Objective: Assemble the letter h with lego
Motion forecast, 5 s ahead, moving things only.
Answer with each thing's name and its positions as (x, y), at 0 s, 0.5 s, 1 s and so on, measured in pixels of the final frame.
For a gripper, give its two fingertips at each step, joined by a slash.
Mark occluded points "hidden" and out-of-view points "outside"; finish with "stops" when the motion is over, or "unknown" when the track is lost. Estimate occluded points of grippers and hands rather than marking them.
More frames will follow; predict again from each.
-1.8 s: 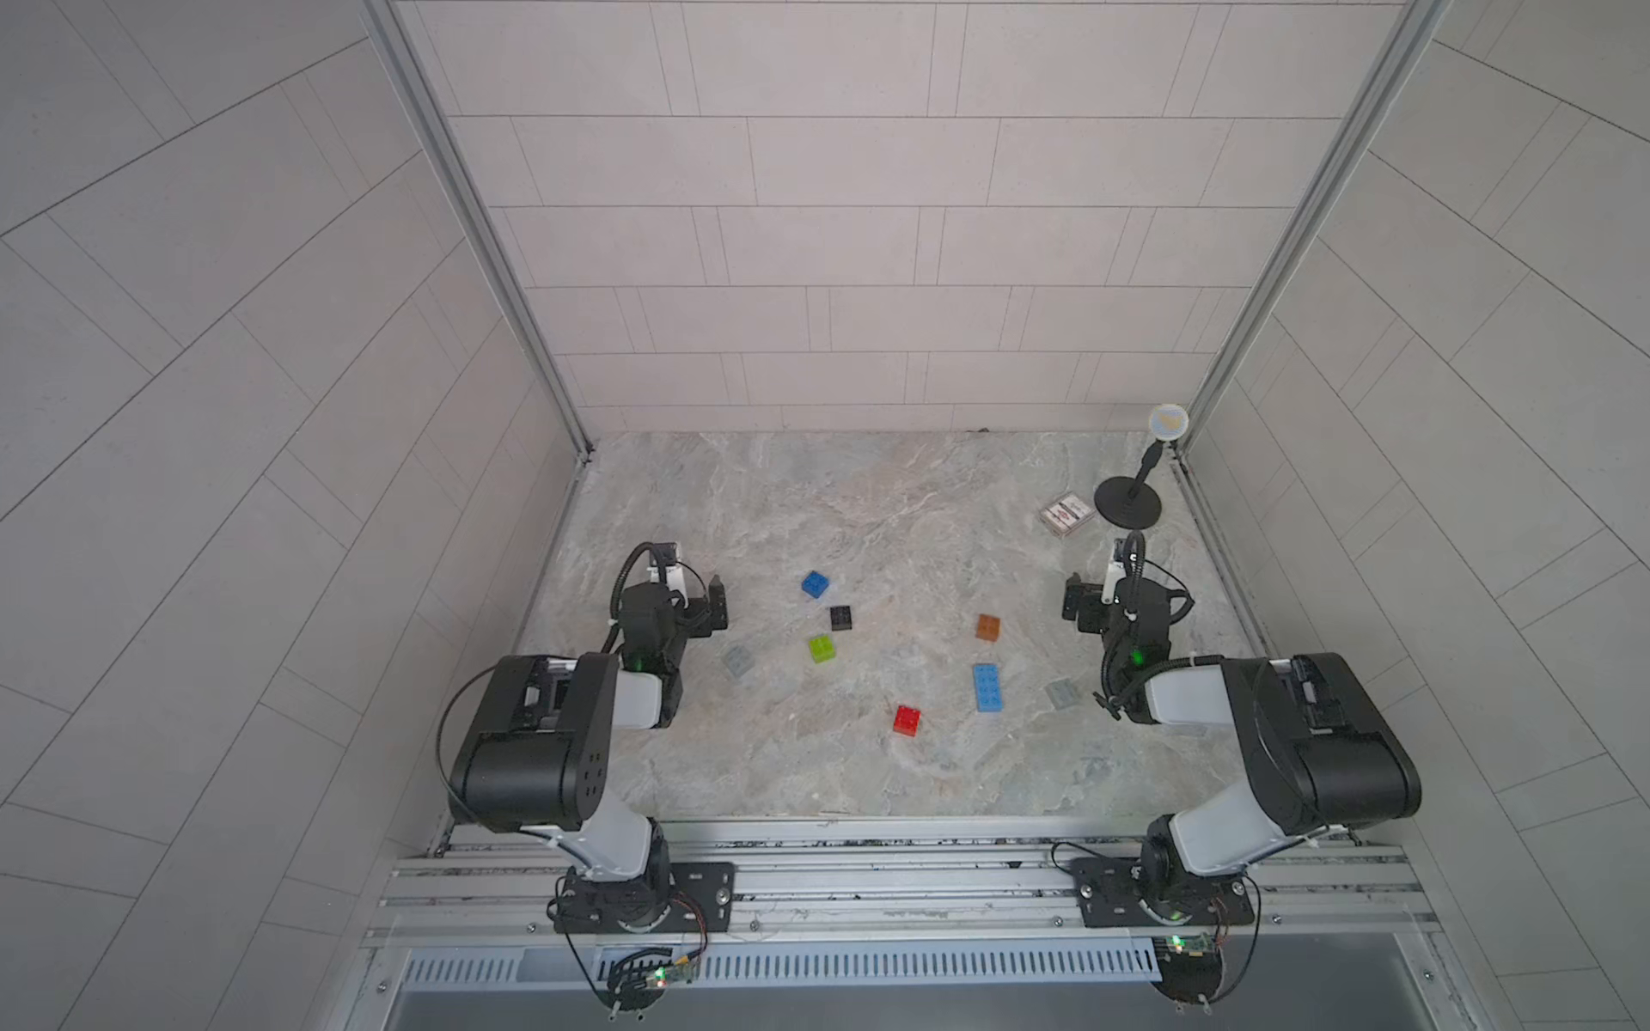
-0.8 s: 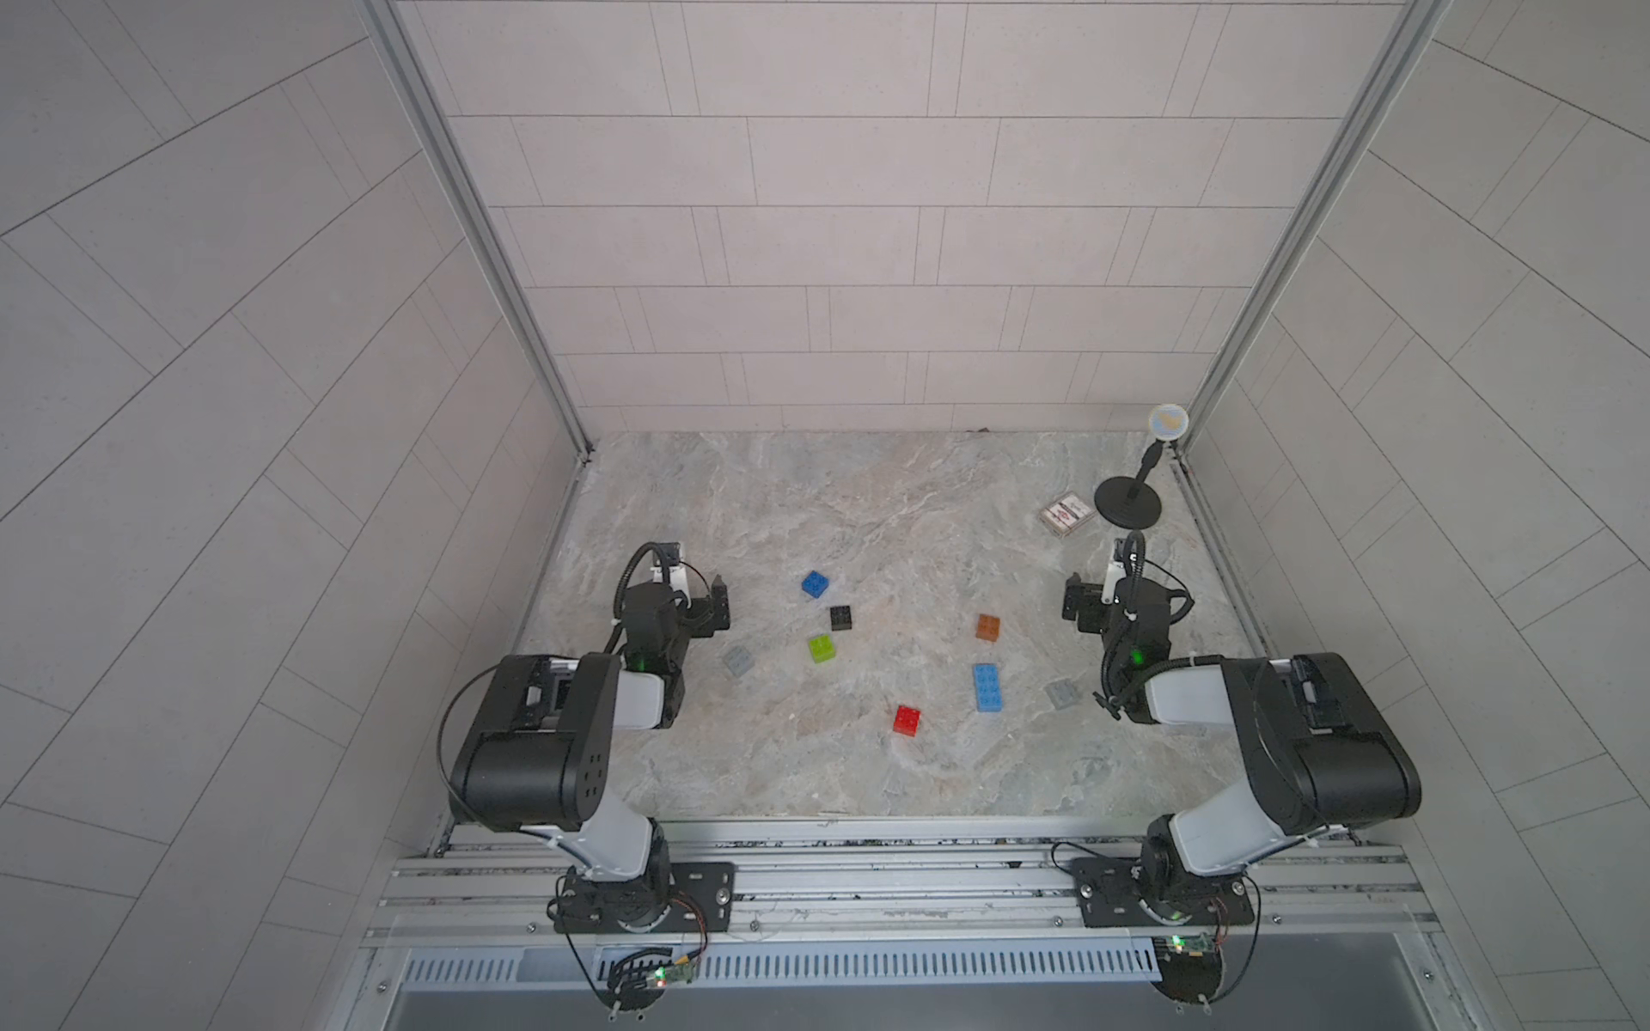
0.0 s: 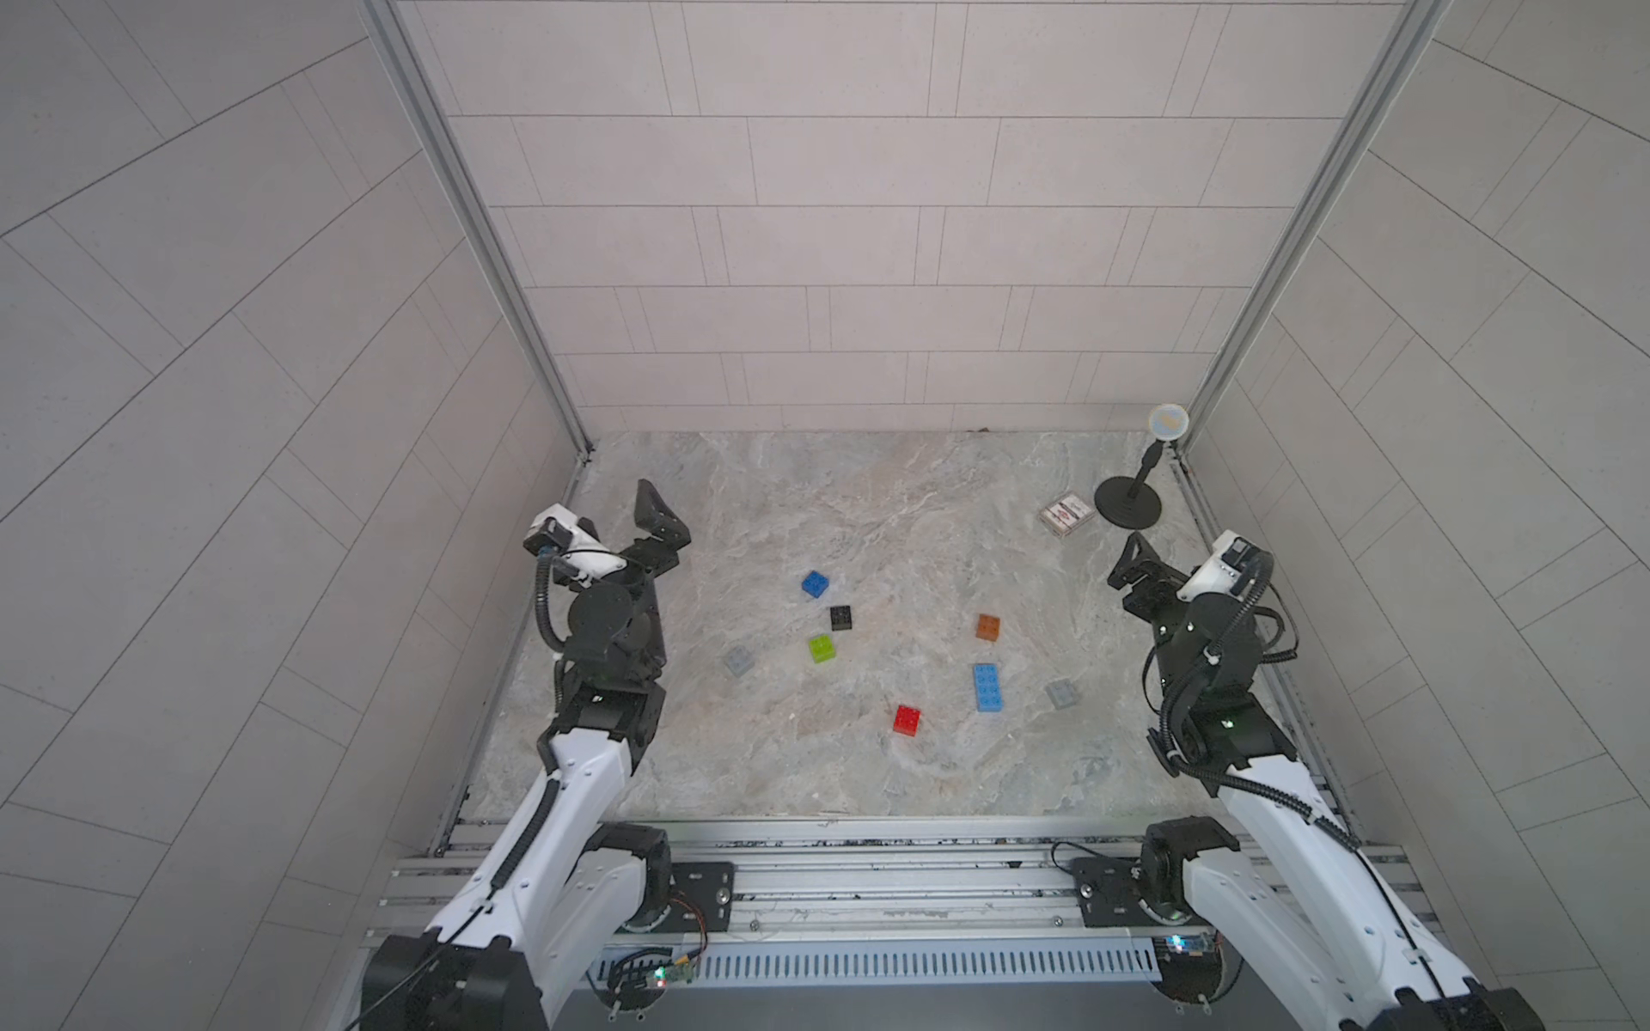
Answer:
orange-brown square brick: (987, 626) hidden hidden hidden hidden hidden hidden hidden hidden (907, 711) (907, 717)
left gripper: (644, 479)/(642, 500) (760, 540)/(760, 562) (824, 572)/(825, 597) (818, 563)/(823, 592) (804, 549)/(814, 583) (804, 549)/(815, 583) (804, 549)/(815, 583) (806, 549)/(816, 583) (824, 566)/(829, 598) (877, 634)/(871, 664) (918, 700)/(909, 728)
right gripper: (1134, 531)/(1132, 552) (1034, 586)/(1033, 615) (981, 615)/(981, 645) (954, 644)/(952, 670) (908, 698)/(902, 724) (905, 701)/(897, 727) (907, 701)/(902, 727) (898, 693)/(893, 722) (927, 661)/(926, 694) (995, 636)/(999, 671) (1016, 654)/(1018, 688)

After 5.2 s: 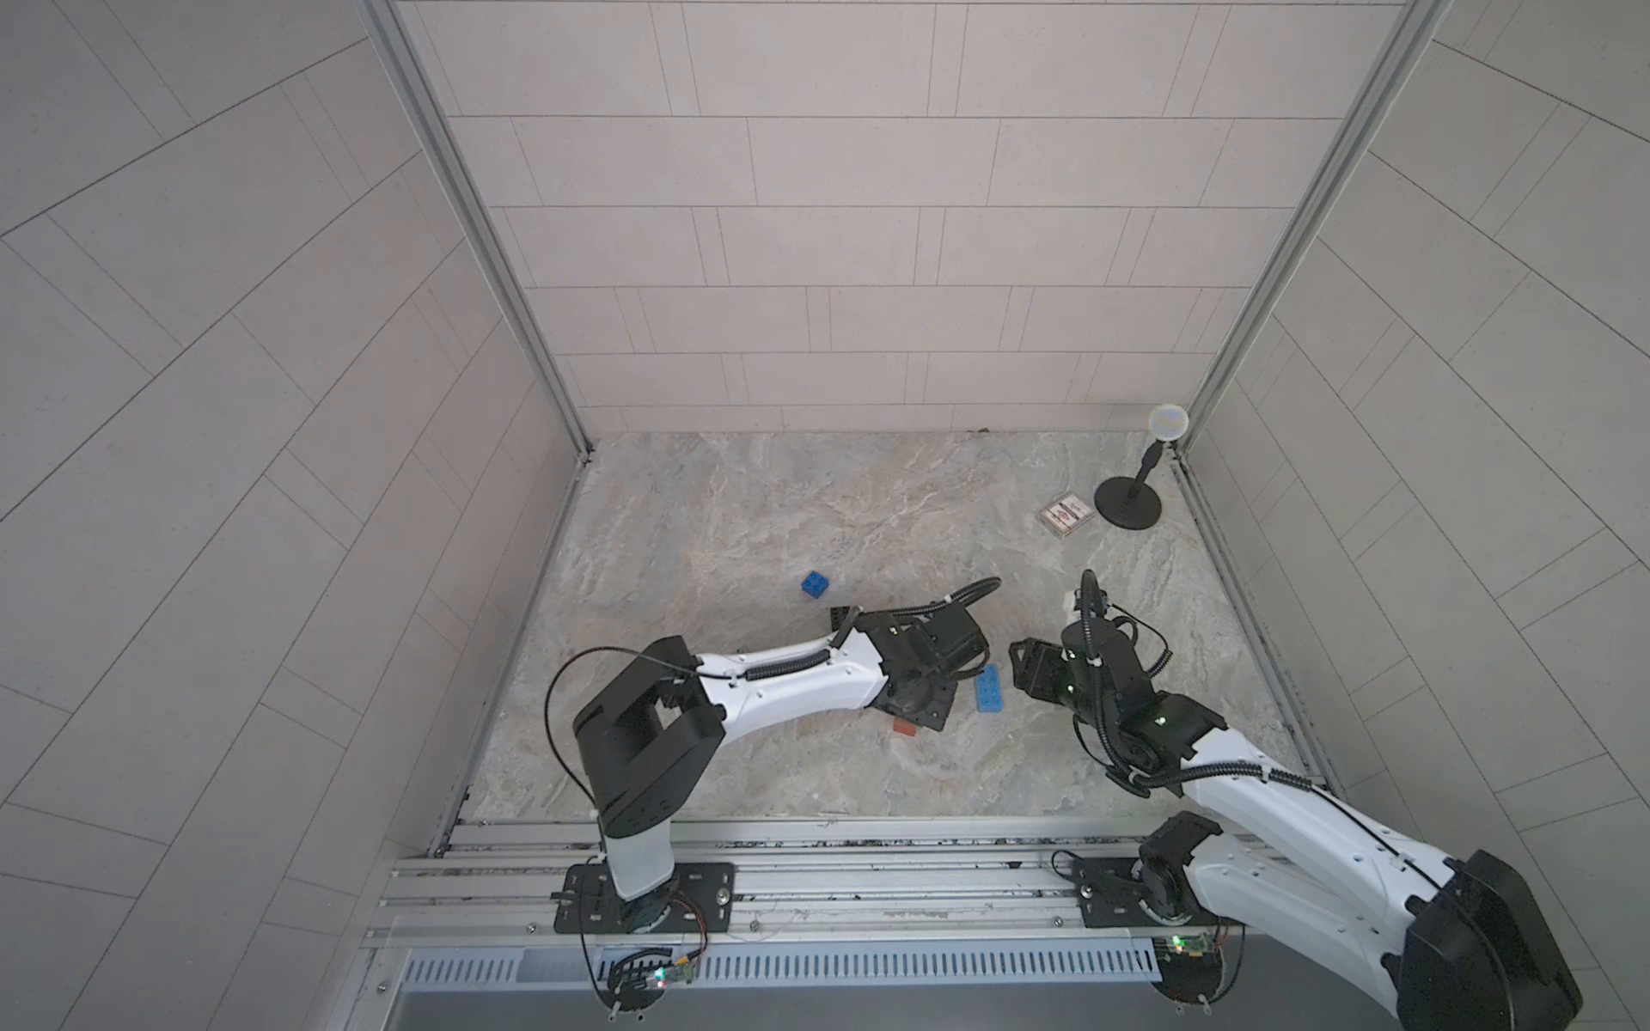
orange-brown square brick: (907, 717) hidden (887, 719) (887, 719) hidden hidden hidden (923, 626) stops
red square brick: (905, 722) (903, 722) (887, 724) (887, 724) hidden hidden hidden (923, 631) stops
left gripper: (915, 701)/(907, 727) (911, 701)/(903, 727) (892, 704)/(887, 724) (892, 704)/(887, 724) (894, 705)/(887, 731) (900, 688)/(896, 713) (910, 655)/(908, 679) (920, 622)/(920, 646) (915, 576)/(917, 601) (799, 573)/(807, 601) (767, 586)/(778, 612)
right gripper: (1013, 652)/(1016, 686) (1013, 652)/(1016, 686) (1013, 652)/(1016, 686) (1011, 652)/(1013, 686) (1011, 652)/(1014, 686) (1017, 654)/(1019, 687) (1029, 660)/(1028, 692) (1041, 666)/(1037, 697) (1048, 677)/(1043, 710) (1021, 669)/(1020, 703) (1022, 663)/(1018, 695)

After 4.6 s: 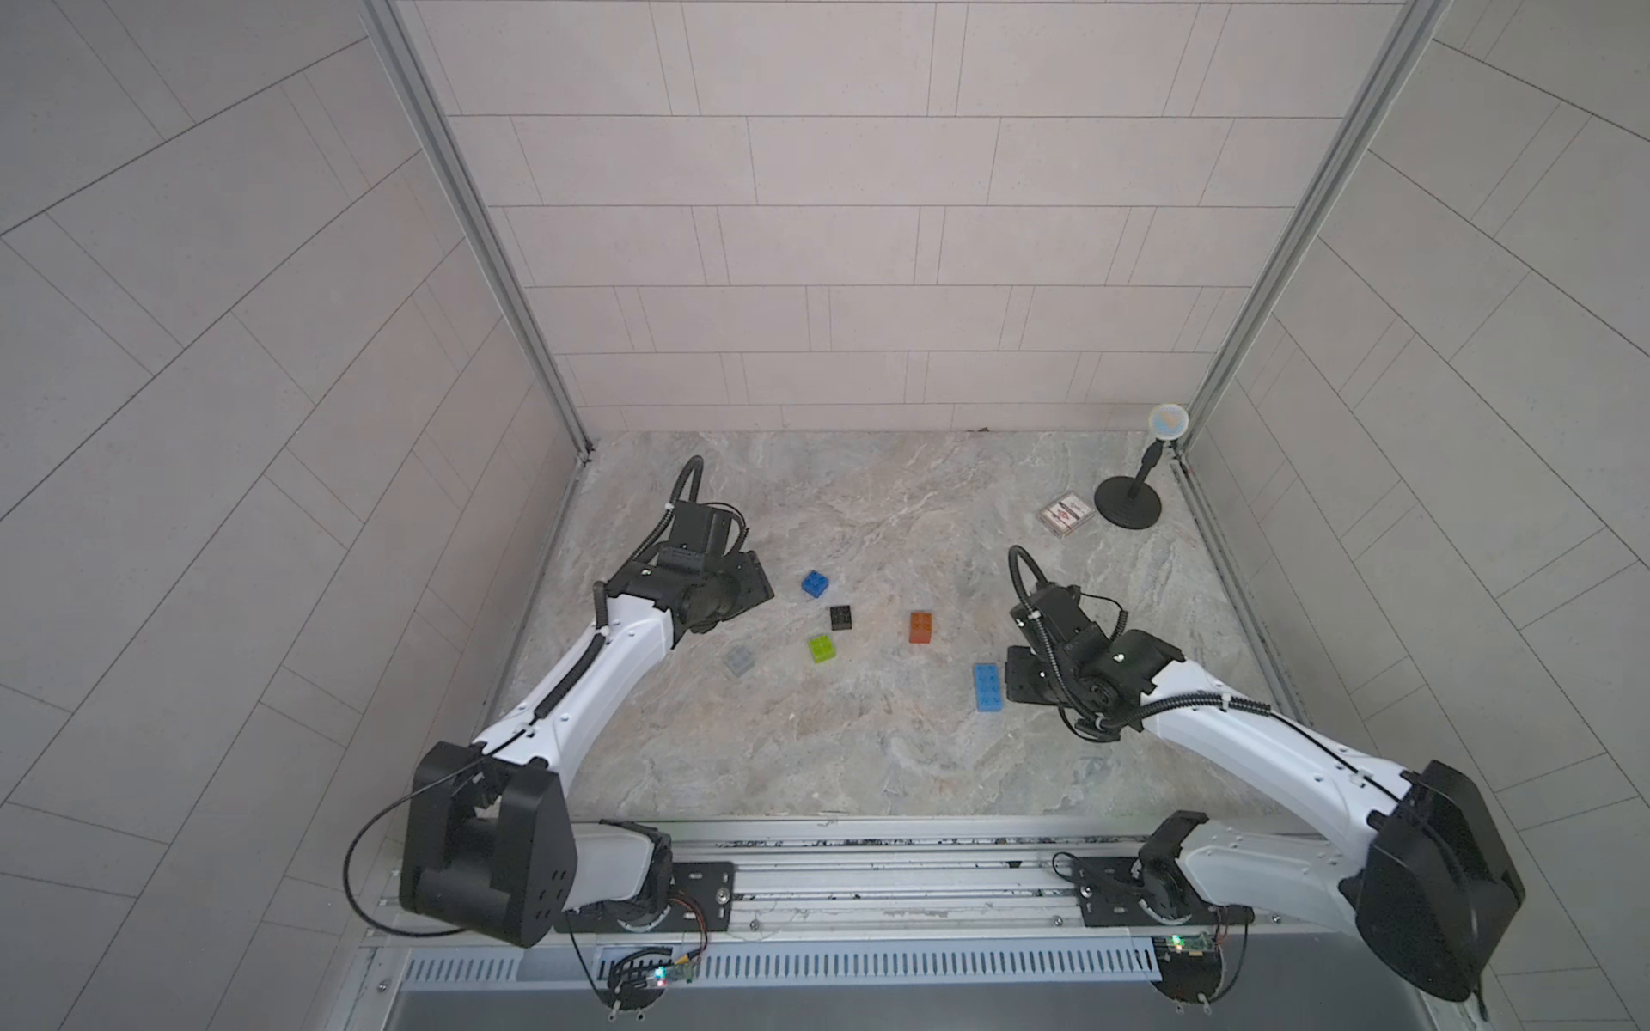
lime green square brick: (820, 647) (820, 647) (820, 647) (820, 647) (822, 647) (837, 652) (855, 664) (866, 672) (876, 680) hidden hidden
left gripper: (758, 577)/(768, 606) (771, 589)/(781, 615) (784, 601)/(794, 624) (804, 624)/(815, 644) (813, 620)/(818, 641) (830, 626)/(826, 649) (843, 629)/(839, 652) (819, 603)/(822, 628) (794, 577)/(804, 603) stops
right gripper: (1011, 665)/(1011, 699) (1026, 662)/(1021, 693) (1041, 660)/(1031, 688) (1036, 657)/(1023, 680) (1039, 652)/(1028, 675) (1042, 653)/(1037, 676) (1033, 656)/(1030, 679) (977, 663)/(973, 686) (920, 670)/(915, 693) (887, 663)/(882, 688) (876, 660)/(871, 686)

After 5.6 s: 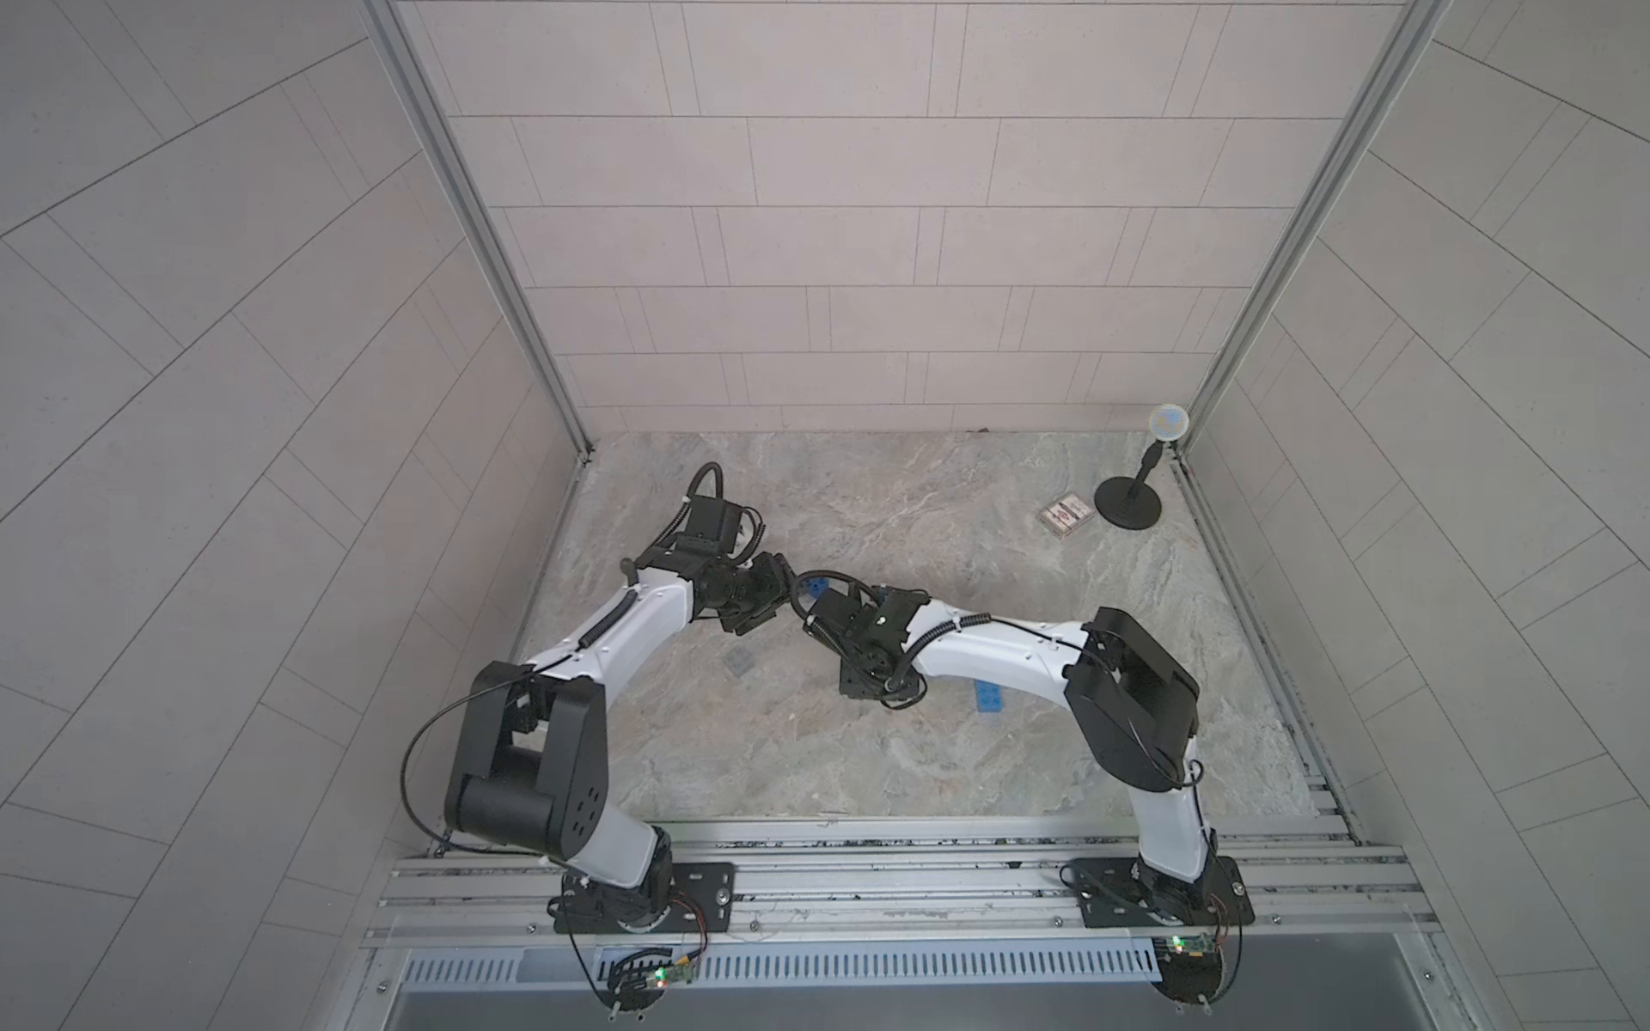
left gripper: (781, 572)/(792, 601) (781, 572)/(792, 601) (817, 585)/(825, 611) (873, 636)/(869, 663) (879, 649)/(871, 674) (885, 648)/(876, 671) stops
right gripper: (876, 660)/(871, 686) (874, 660)/(869, 688) (907, 637)/(907, 670) (1020, 669)/(1025, 702) (1023, 677)/(1031, 710) (1007, 678)/(1016, 708) (977, 683)/(990, 706) (932, 668)/(947, 681) (911, 672)/(926, 682) stops

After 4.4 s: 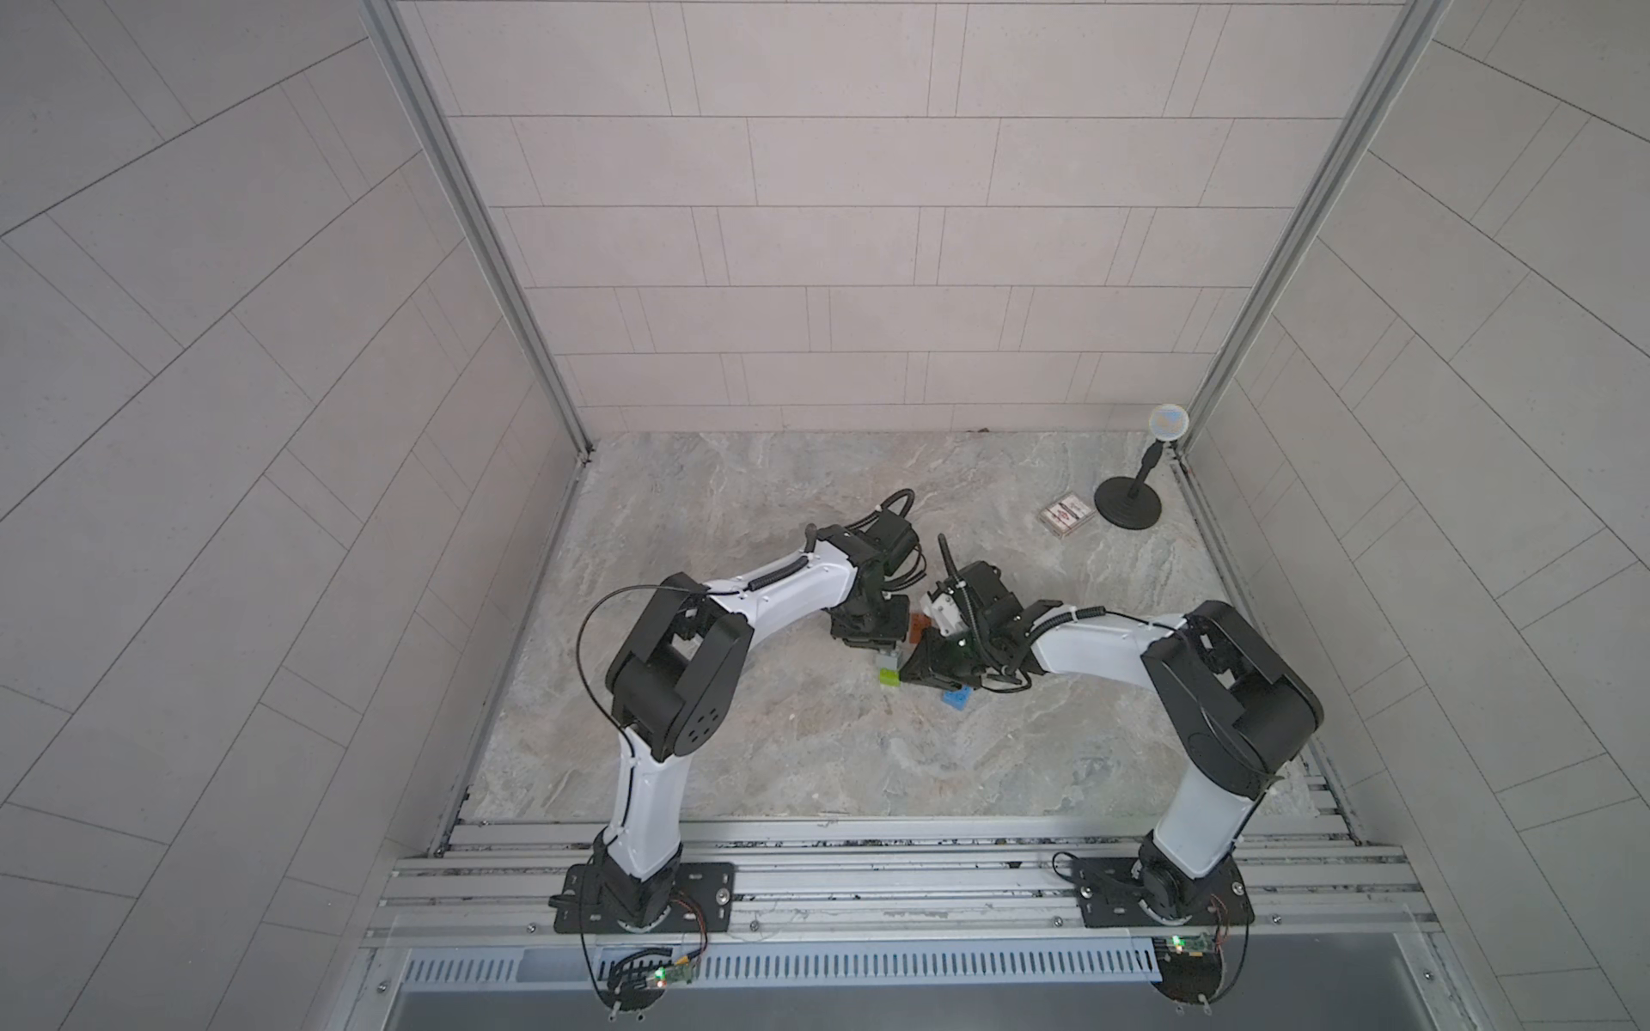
grey square brick: (887, 660) (887, 665) (887, 670) hidden hidden (825, 657) (825, 657) (825, 657) (825, 657) hidden hidden
black square brick: hidden hidden hidden hidden hidden (841, 619) (841, 619) hidden hidden (885, 690) (887, 688)
left gripper: (895, 629)/(887, 652) (893, 637)/(886, 660) (892, 644)/(884, 668) (880, 652)/(874, 675) (869, 660)/(864, 683) (848, 603)/(846, 629) (843, 606)/(841, 626) (875, 638)/(869, 659) (894, 667)/(885, 688) stops
right gripper: (900, 673)/(915, 680) (902, 673)/(918, 682) (905, 673)/(920, 683) (906, 673)/(922, 683) (907, 673)/(923, 683) (905, 665)/(920, 686) (925, 655)/(936, 678) (942, 650)/(950, 673) stops

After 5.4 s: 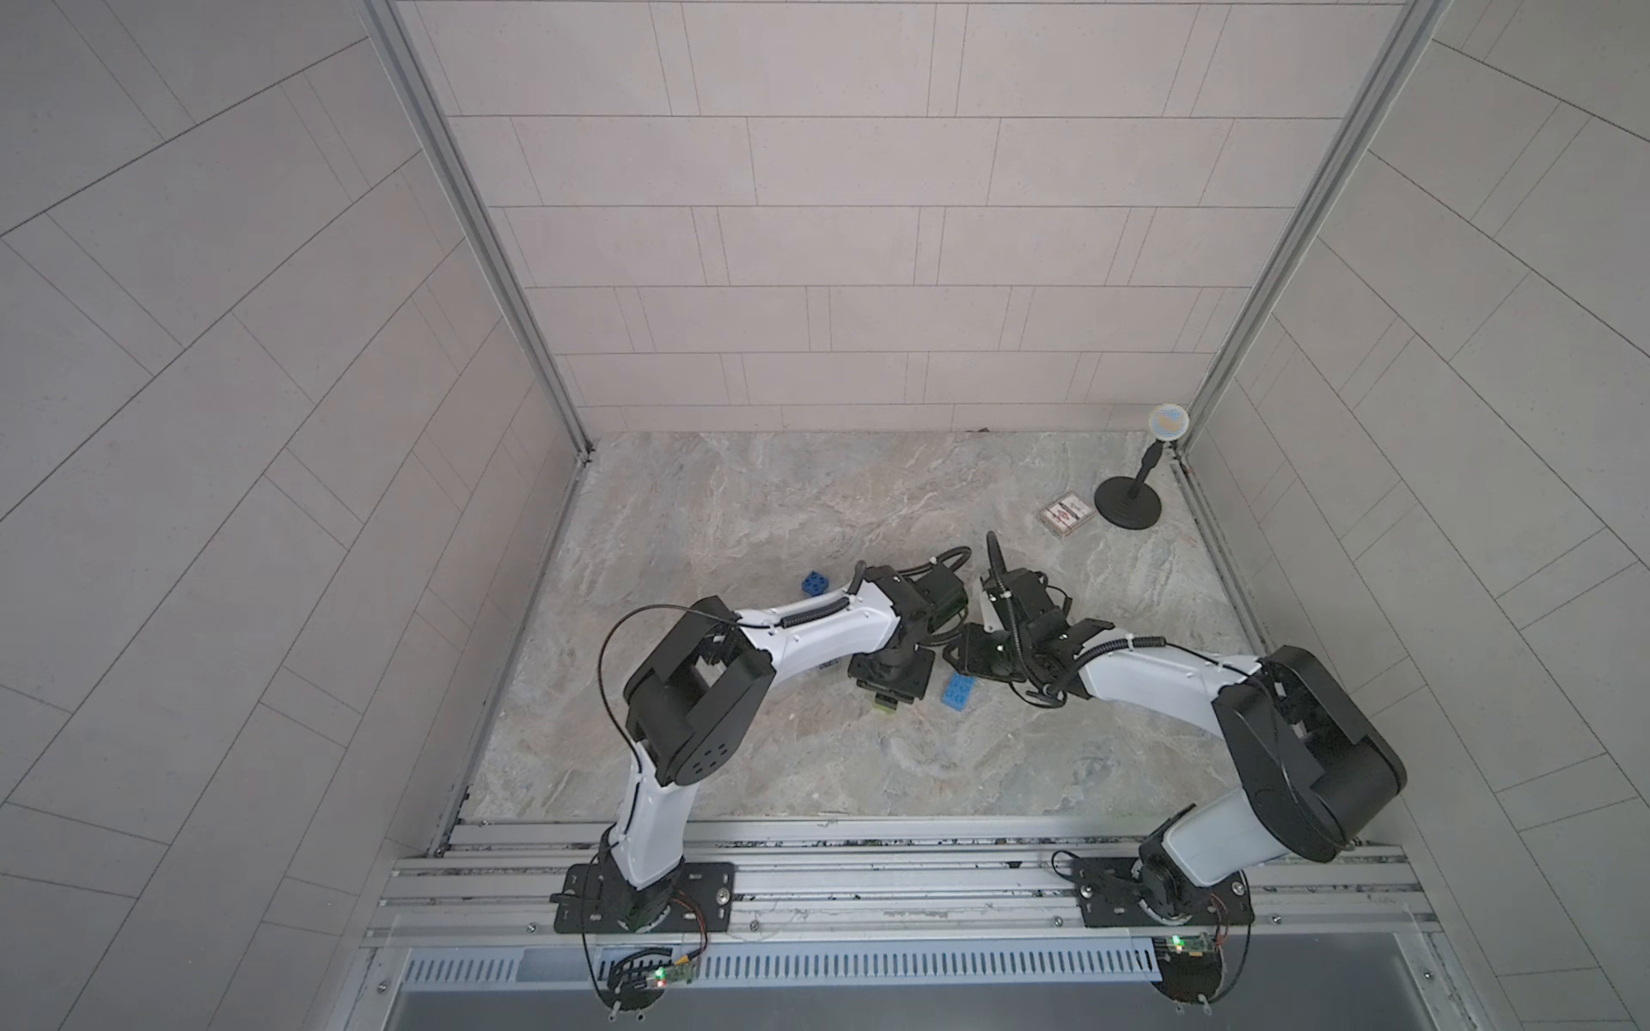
lime green square brick: (884, 696) (884, 696) (884, 696) (884, 696) (887, 694) (895, 687) hidden (853, 647) (853, 647) hidden hidden
left gripper: (892, 678)/(884, 701) (892, 678)/(884, 699) (892, 678)/(884, 704) (896, 654)/(889, 678) (896, 657)/(889, 679) (899, 666)/(894, 689) (882, 643)/(879, 666) (858, 630)/(855, 653) stops
right gripper: (946, 650)/(957, 670) (944, 650)/(954, 670) (944, 650)/(954, 670) (941, 652)/(954, 670) (942, 652)/(954, 670) (943, 652)/(956, 670) (959, 650)/(968, 675) (954, 678)/(955, 706) (949, 685)/(952, 714) (913, 707)/(930, 736) (907, 722)/(928, 750)

